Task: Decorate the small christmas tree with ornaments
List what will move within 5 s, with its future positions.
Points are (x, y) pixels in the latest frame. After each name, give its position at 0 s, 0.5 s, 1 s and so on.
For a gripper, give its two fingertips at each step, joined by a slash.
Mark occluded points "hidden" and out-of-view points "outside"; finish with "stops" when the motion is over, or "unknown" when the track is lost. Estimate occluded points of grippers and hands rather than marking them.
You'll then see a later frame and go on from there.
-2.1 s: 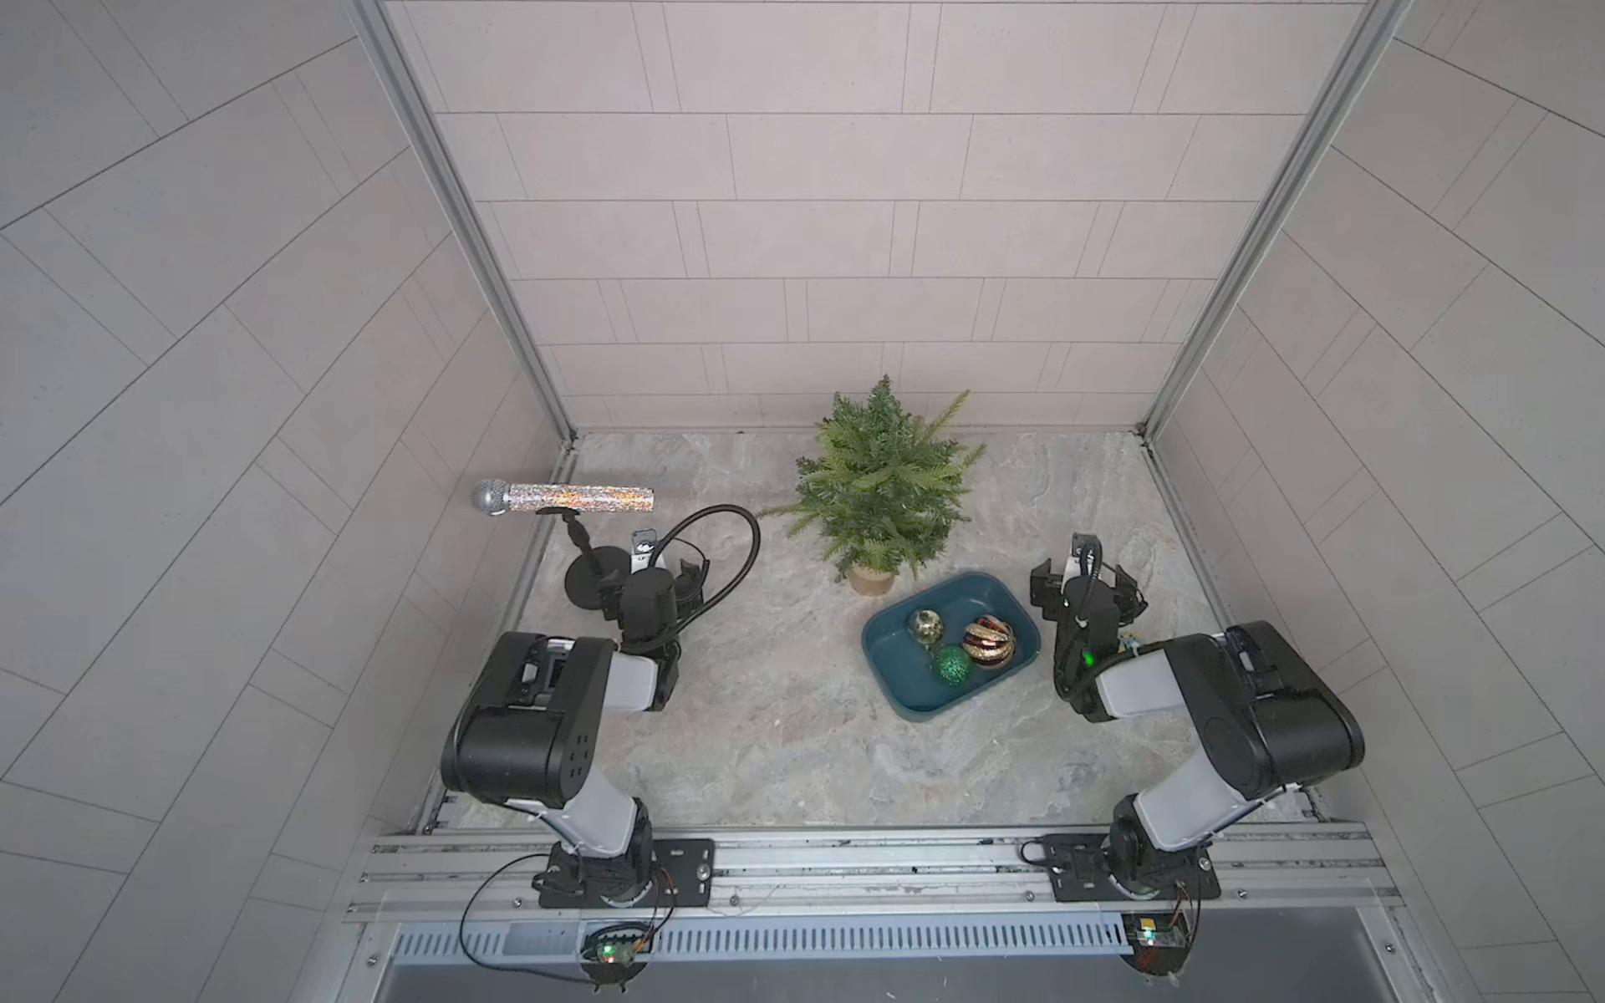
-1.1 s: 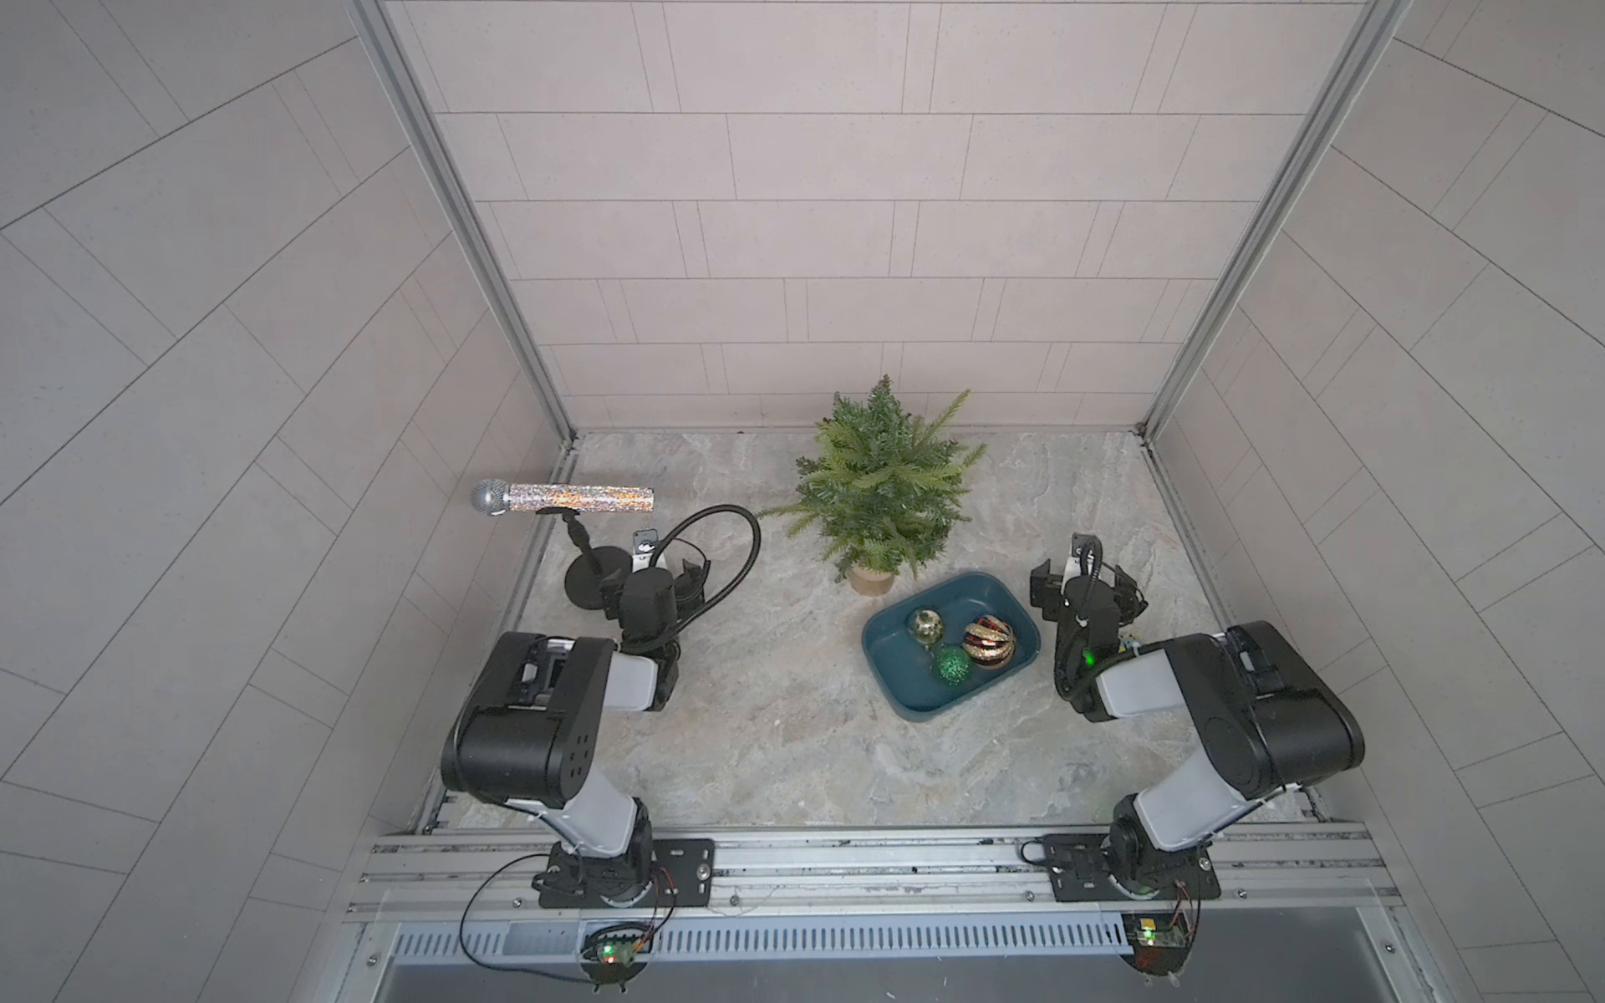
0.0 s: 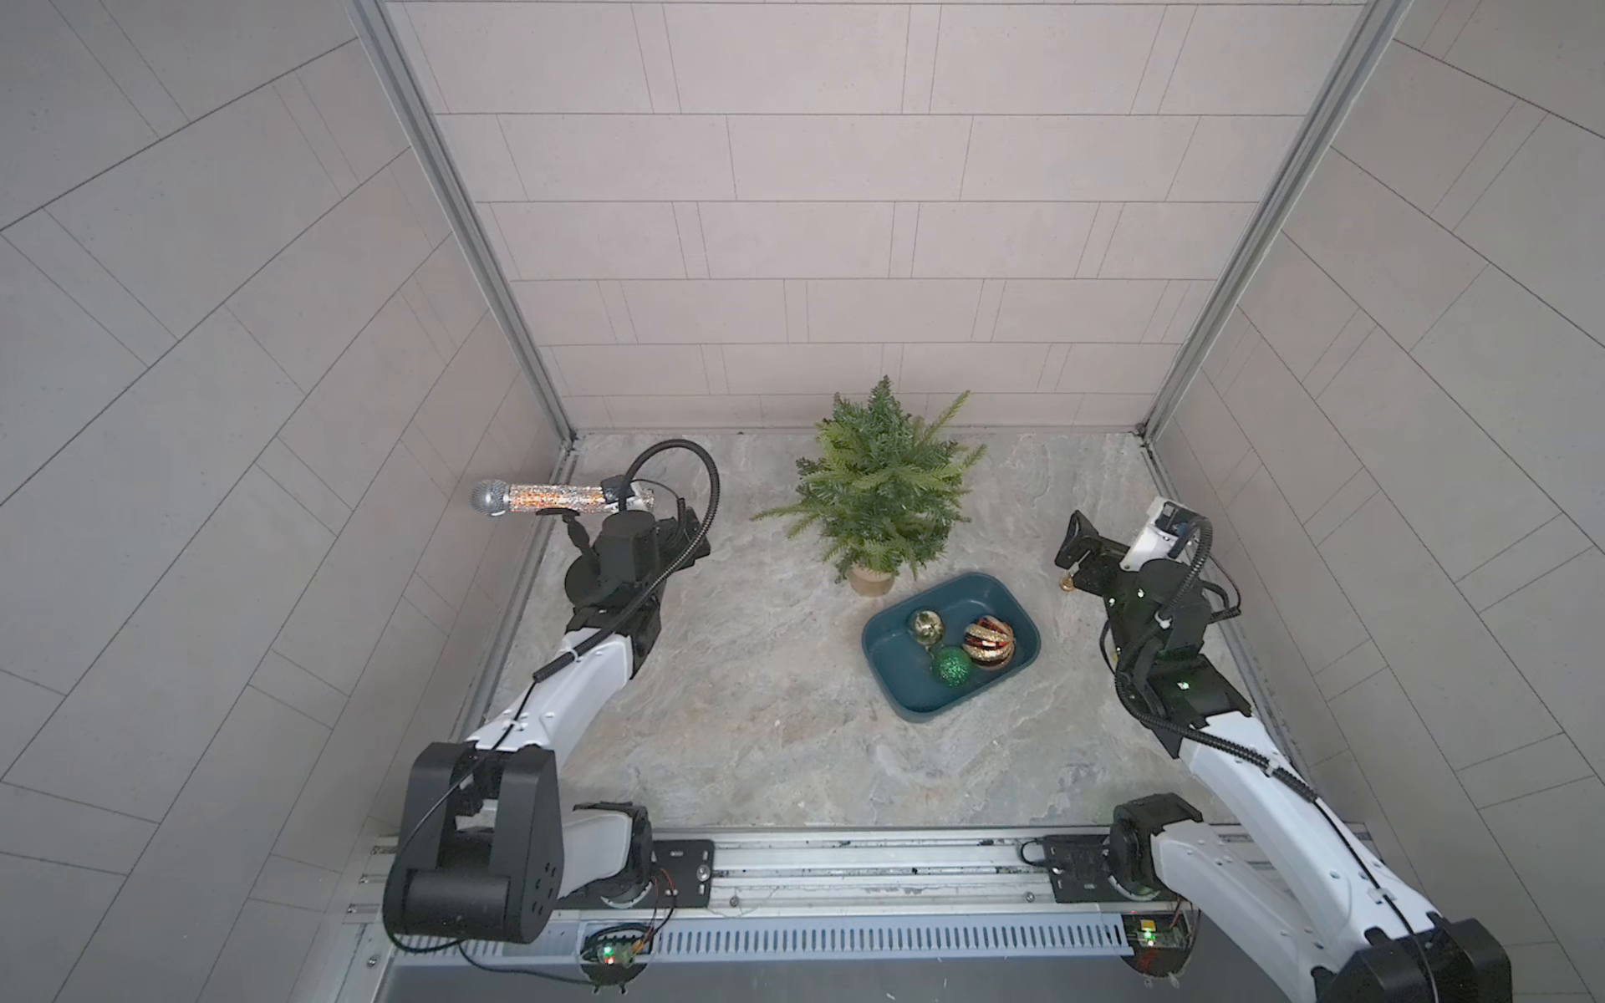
red and gold striped ornament: (988, 642) (988, 642) (988, 642) (988, 642) (992, 641) (987, 621) (992, 597) (986, 586) stops
green glitter ornament: (950, 664) (950, 664) (950, 664) (951, 665) (948, 661) (915, 636) (904, 626) (910, 633) (910, 632) hidden (910, 632)
left gripper: (572, 519)/(685, 501) (704, 519)/(731, 521) (722, 561)/(761, 565) (788, 612)/(815, 625) (793, 614)/(819, 629) (796, 610)/(823, 625) (809, 603)/(832, 615) (856, 598)/(866, 603) (910, 618)/(915, 623) (926, 608)/(931, 613) (928, 604)/(933, 609)
right gripper: (1063, 557)/(1078, 512) (1042, 570)/(1041, 529) (1016, 619)/(1010, 585) (982, 652)/(980, 617) (968, 652)/(971, 615) (958, 637)/(967, 604) (966, 613)/(972, 590) (959, 597)/(968, 583) stops

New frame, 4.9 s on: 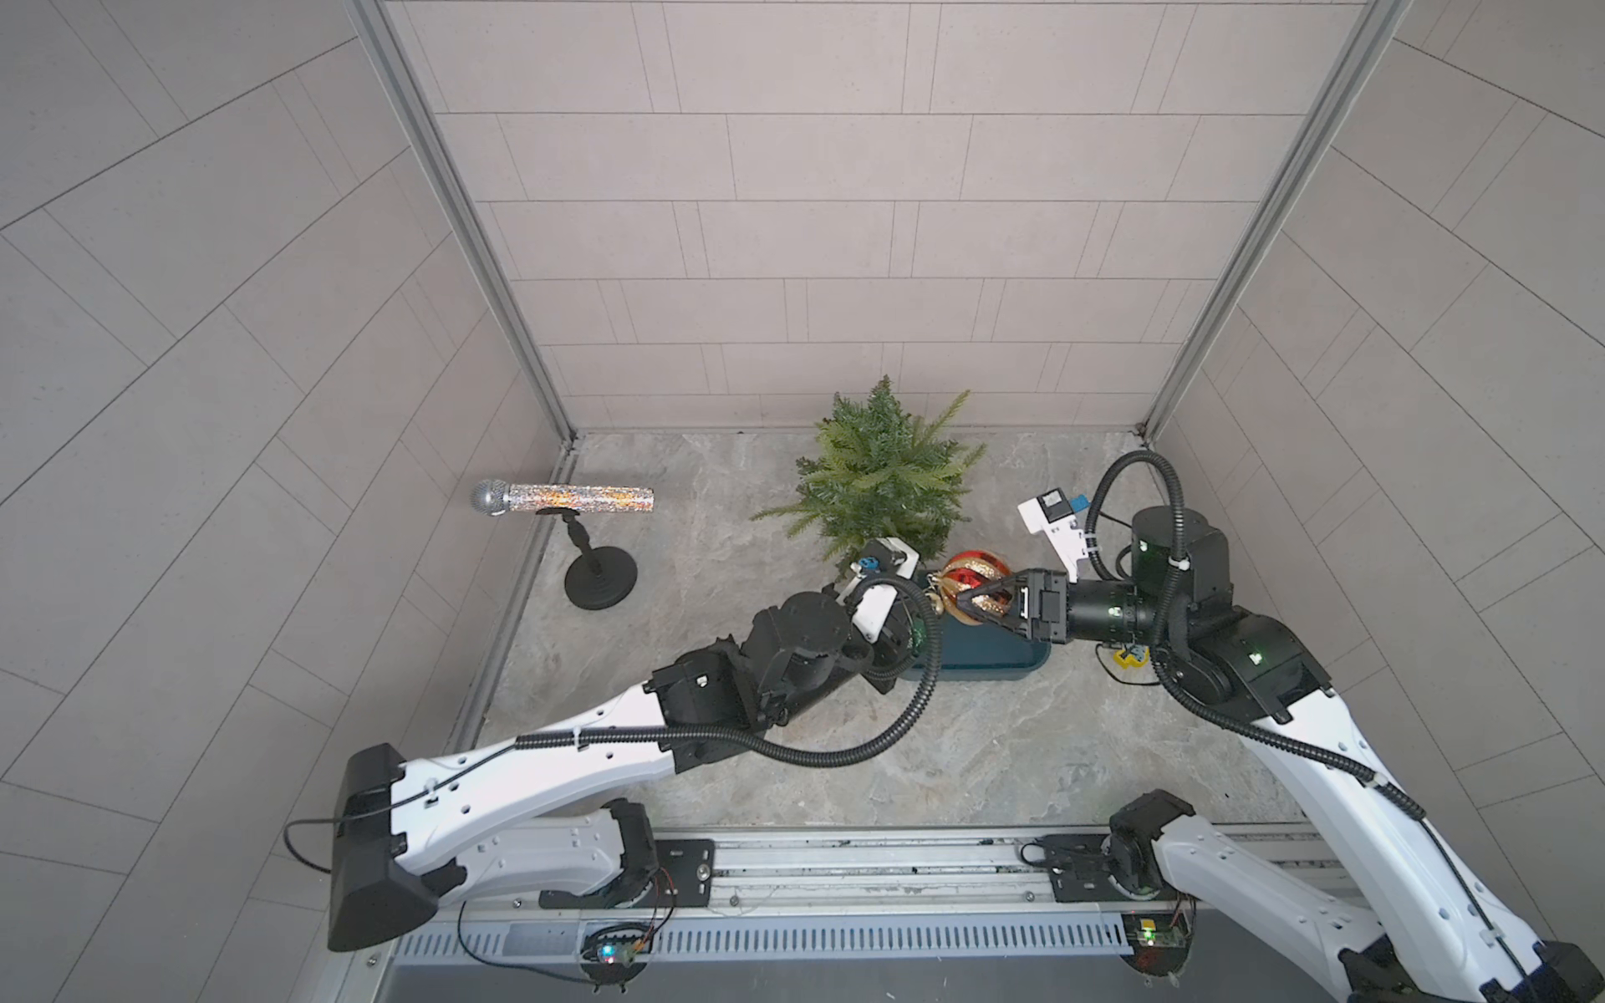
red and gold striped ornament: (976, 587) (973, 580) (967, 575) (958, 562) (952, 555) (950, 552) (950, 554) (952, 556) (962, 547) (977, 531) (994, 508)
left gripper: (930, 604)/(935, 609) (914, 600)/(919, 605) (902, 581)/(905, 586) (889, 573)/(892, 578) (900, 574)/(902, 579) (911, 572)/(914, 577) (907, 566)/(909, 571) (900, 564)/(902, 569) (897, 561)/(900, 566) (912, 536)/(914, 541) (931, 508)/(933, 513)
right gripper: (955, 597)/(966, 584) (953, 591)/(963, 578) (949, 583)/(959, 571) (940, 569)/(951, 557) (935, 563)/(945, 551) (934, 562)/(944, 549) (935, 562)/(946, 550) (937, 566)/(947, 553) (947, 557)/(957, 544) (958, 541)/(968, 528) (973, 515)/(983, 503)

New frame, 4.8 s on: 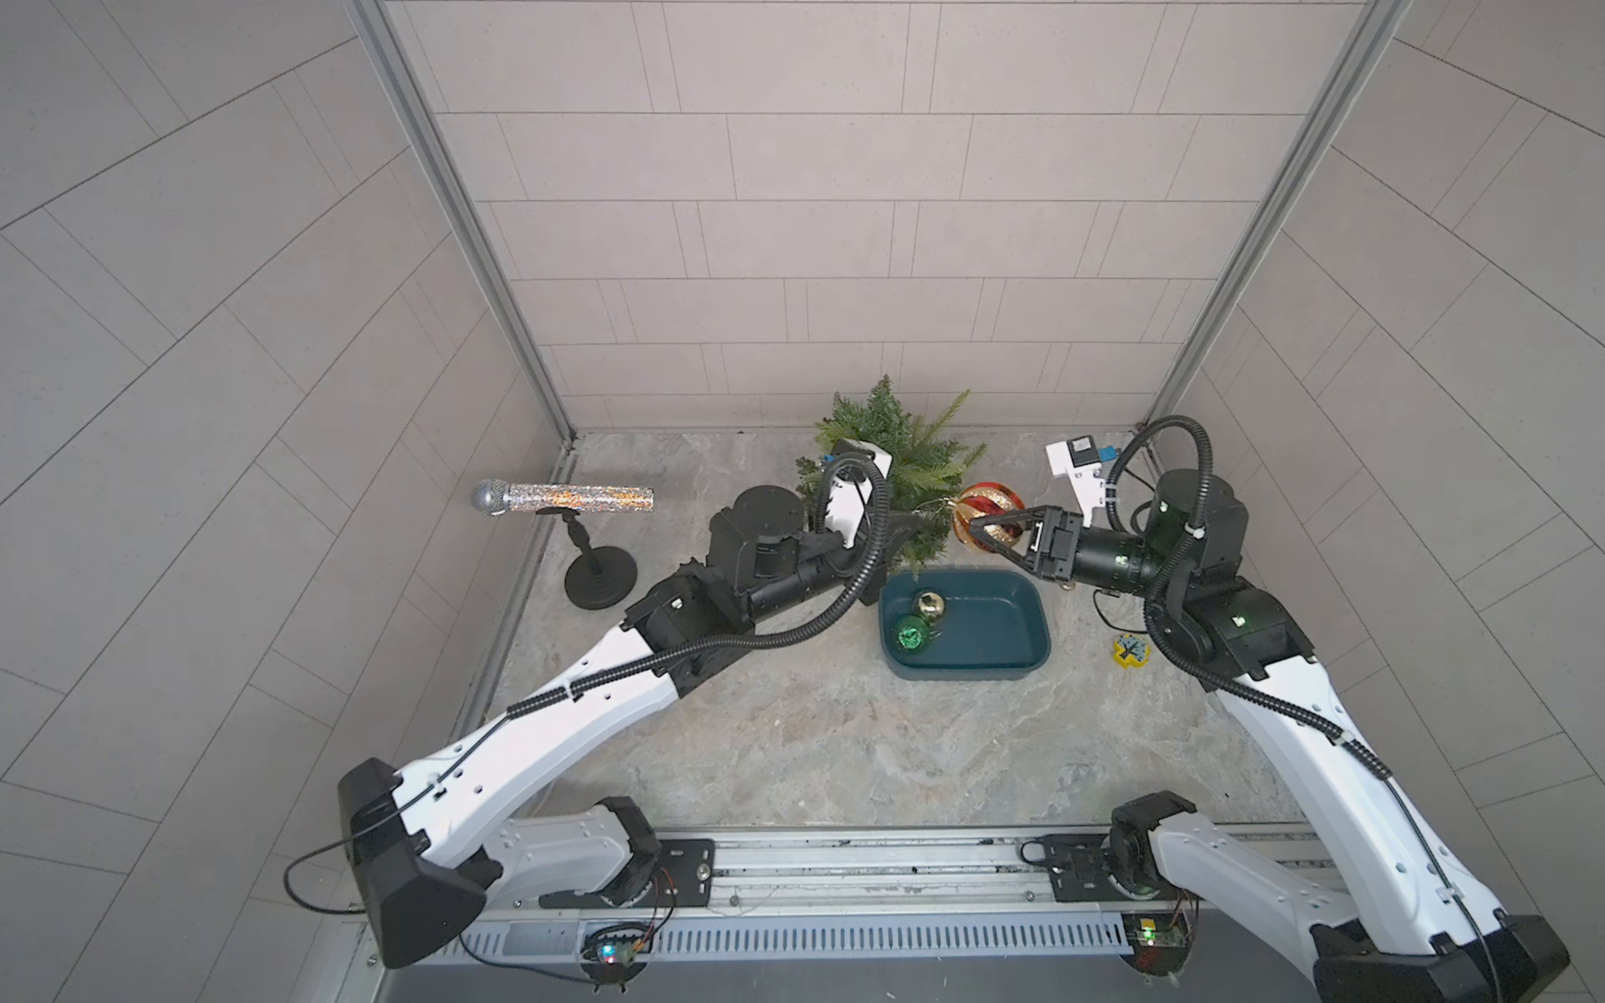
red and gold striped ornament: (988, 517) (1006, 491) (1013, 489) (1015, 484) (1012, 480) (1014, 482) (1012, 482) (1006, 476) (1001, 478) (996, 495) (978, 512)
left gripper: (925, 517)/(928, 522) (941, 494)/(944, 499) (951, 489)/(953, 494) stops
right gripper: (968, 524)/(978, 512) (983, 499)/(993, 489) (988, 494)/(998, 484) (993, 489)/(1003, 479) (989, 485)/(999, 475) (990, 487)/(1000, 477) (988, 487)/(998, 477) (983, 482)/(992, 472) (979, 485)/(986, 475) (975, 501)/(983, 489) (978, 511)/(984, 499)

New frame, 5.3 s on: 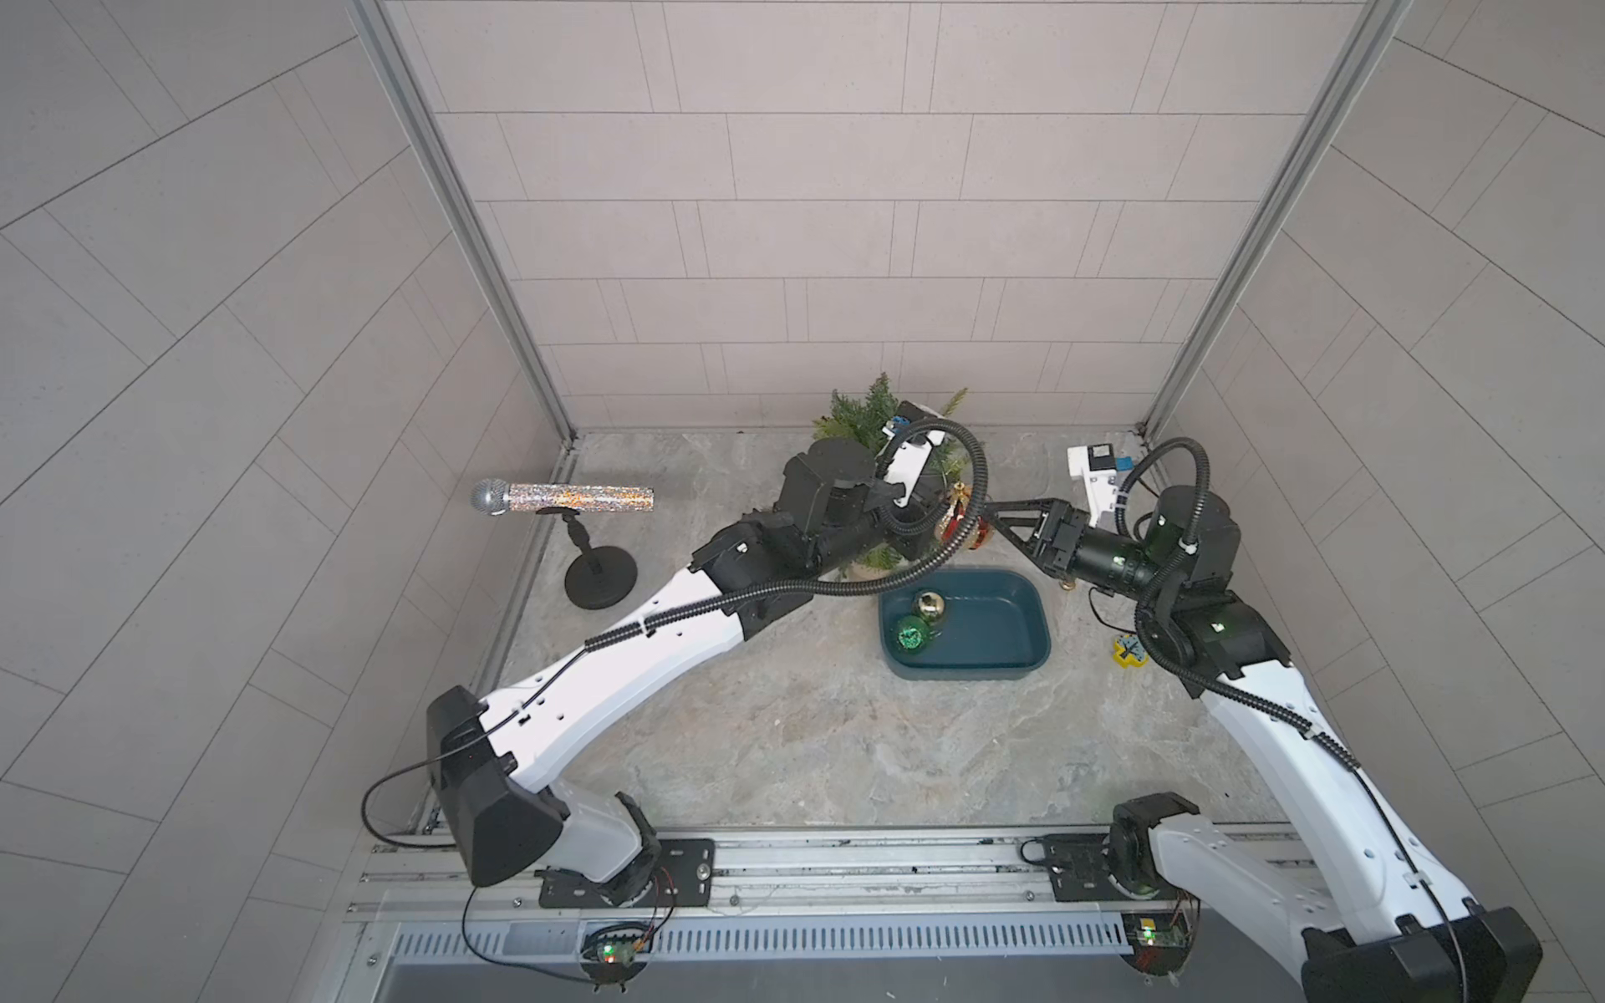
small gold ornament: (928, 604) (928, 604) (928, 604) (928, 604) (928, 604) (928, 604) (948, 603) (997, 598) (1028, 579) (987, 547) (921, 499)
left gripper: (955, 479)/(963, 491) (933, 496)/(941, 511) (906, 524)/(914, 540) (863, 592)/(871, 599) (835, 624)/(843, 629) (835, 624)/(843, 629) (840, 621)/(847, 626) (852, 614)/(859, 619) (873, 597)/(878, 604) (869, 554)/(874, 562) (841, 518)/(845, 527)
right gripper: (983, 514)/(988, 501) (997, 541)/(1002, 529) (1001, 574)/(1008, 562) (963, 621)/(975, 602) (922, 617)/(931, 590) (916, 614)/(927, 588) (934, 611)/(944, 588) (981, 604)/(991, 585) (1008, 582)/(1018, 569) (960, 555)/(970, 543) (896, 513)/(905, 500)

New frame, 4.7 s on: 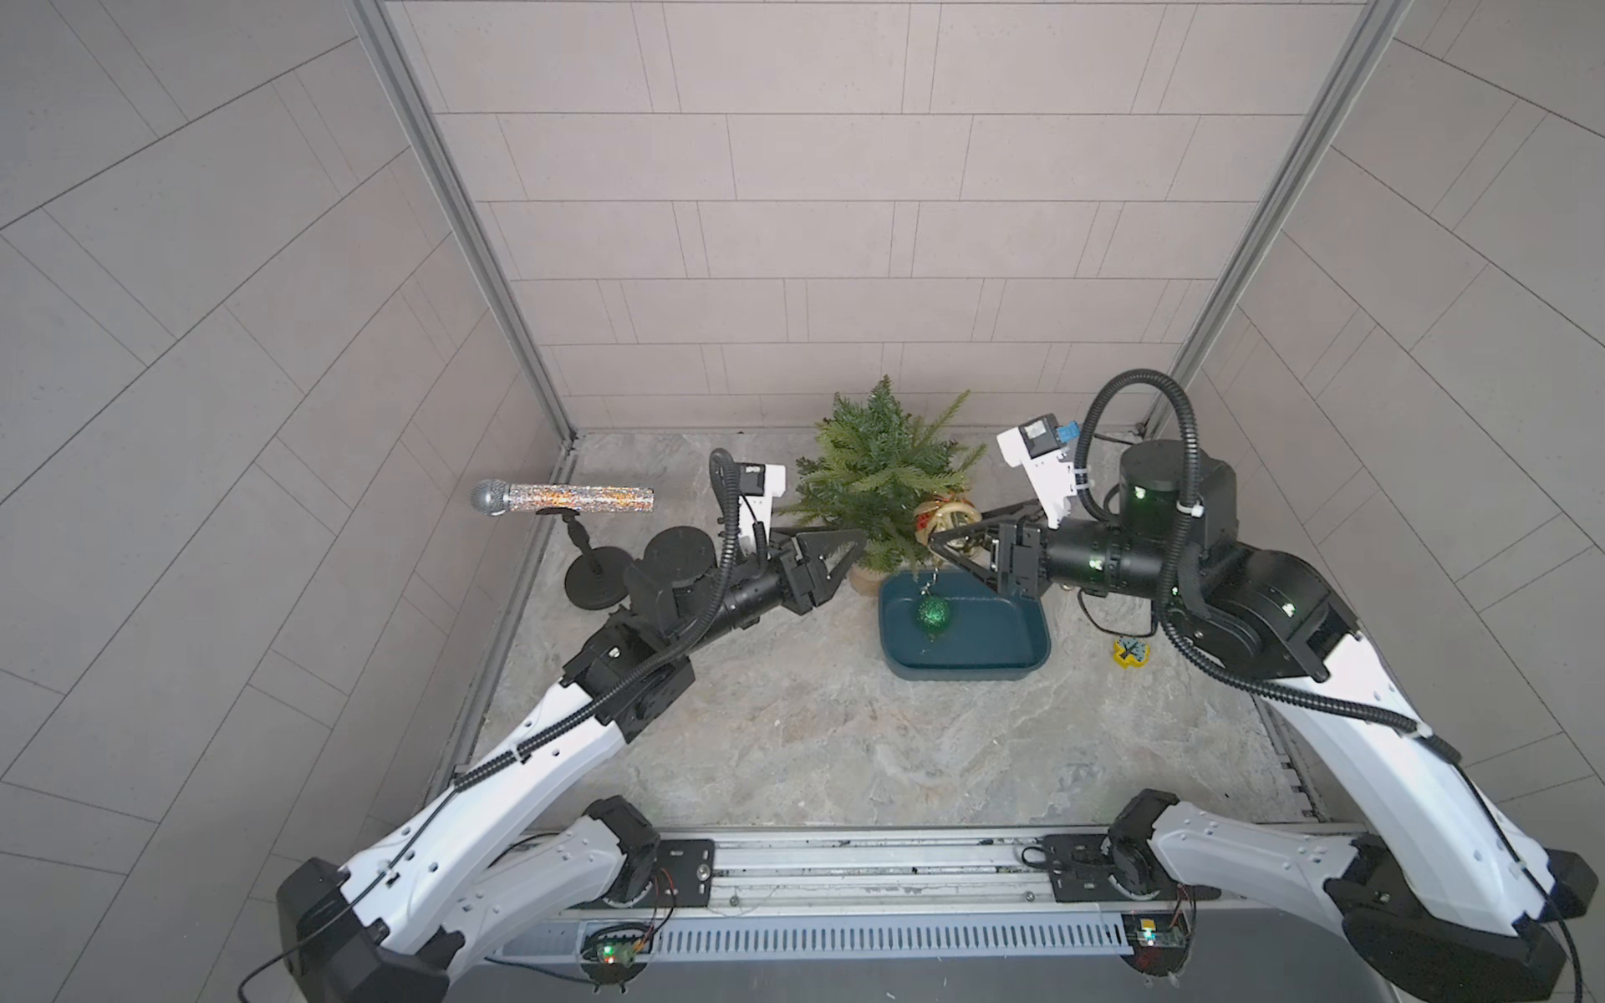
small gold ornament: (955, 529) (894, 475) (872, 459) (875, 446) (885, 447) (894, 449) (893, 455) (899, 465) (896, 545) stops
left gripper: (863, 529)/(868, 537) (825, 509)/(828, 519) (825, 513)/(828, 521) (828, 514)/(831, 522) (841, 510)/(843, 517) (858, 488)/(860, 496) (867, 482)/(869, 487) (870, 479)/(872, 484) (868, 475)/(871, 480) (870, 474)/(872, 481) (854, 502)/(857, 510)
right gripper: (928, 542)/(938, 529) (871, 490)/(879, 478) (848, 472)/(857, 460) (851, 457)/(861, 444) (862, 456)/(872, 443) (871, 457)/(881, 444) (871, 461)/(881, 448) (874, 472)/(882, 459) (881, 496)/(887, 481) (921, 532)/(928, 519) (985, 575)/(994, 563)

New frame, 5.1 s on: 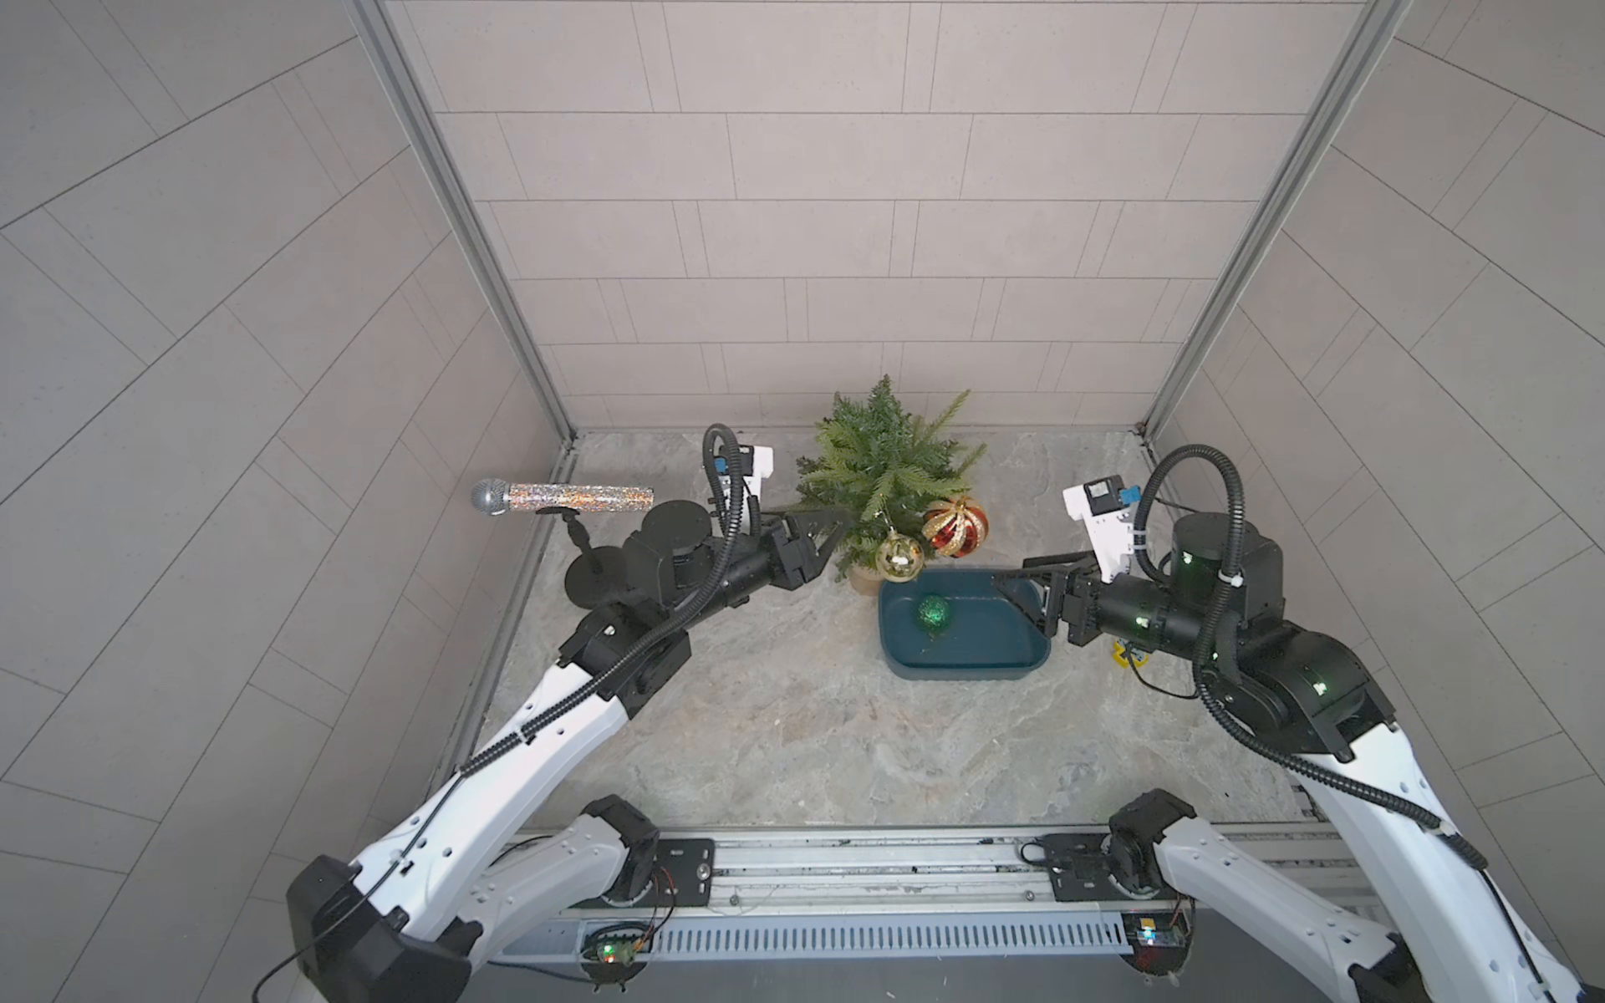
left gripper: (850, 509)/(853, 517) (823, 572)/(828, 579) (825, 600)/(832, 607) stops
right gripper: (998, 584)/(1008, 572) (991, 622)/(1003, 609) (972, 617)/(984, 602) (943, 618)/(952, 599) (923, 622)/(930, 597) (922, 618)/(932, 597) (937, 612)/(947, 594) (938, 616)/(947, 596) (912, 633)/(920, 606) (914, 628)/(924, 604) (923, 624)/(933, 602)

